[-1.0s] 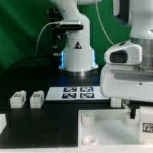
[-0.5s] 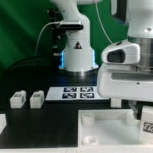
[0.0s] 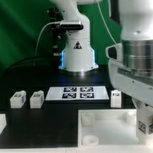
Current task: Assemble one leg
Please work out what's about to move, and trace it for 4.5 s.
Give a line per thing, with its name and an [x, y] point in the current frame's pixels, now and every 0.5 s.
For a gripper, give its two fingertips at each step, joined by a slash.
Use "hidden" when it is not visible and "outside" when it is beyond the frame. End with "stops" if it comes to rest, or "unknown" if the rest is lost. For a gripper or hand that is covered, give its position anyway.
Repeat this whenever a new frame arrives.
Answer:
white table leg with tags: [146, 125] [148, 125] [148, 125] [148, 125] [148, 125] [145, 124] [146, 125] [144, 125] [140, 124] [140, 124]
white square tabletop: [118, 128] [118, 128] [118, 128] [118, 128] [118, 128] [117, 128] [118, 126] [115, 125] [111, 128] [111, 128]
robot gripper: [142, 120]/[152, 124] [147, 121]/[152, 132] [138, 117]/[152, 127] [130, 117]/[152, 122] [129, 122]/[152, 122] [135, 122]/[152, 125] [140, 122]/[150, 130] [142, 121]/[146, 131] [141, 112]/[143, 126] [146, 100]/[151, 113]

